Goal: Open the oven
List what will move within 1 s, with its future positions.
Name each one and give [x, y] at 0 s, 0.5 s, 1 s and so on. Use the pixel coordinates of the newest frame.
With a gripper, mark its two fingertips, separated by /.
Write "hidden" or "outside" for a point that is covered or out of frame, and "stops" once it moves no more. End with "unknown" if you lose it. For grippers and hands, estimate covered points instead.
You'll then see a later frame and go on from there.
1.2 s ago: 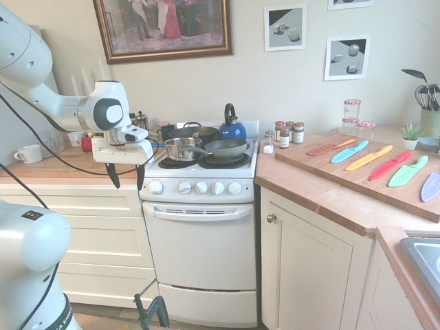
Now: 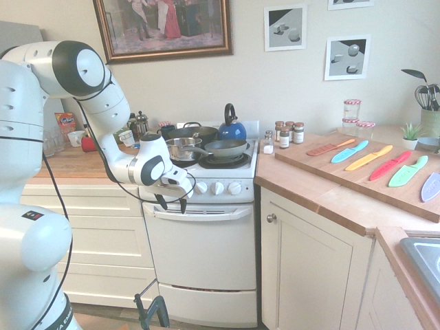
robot gripper: [166, 210]/[183, 213] [174, 213]/[193, 215] [182, 219]/[202, 219]

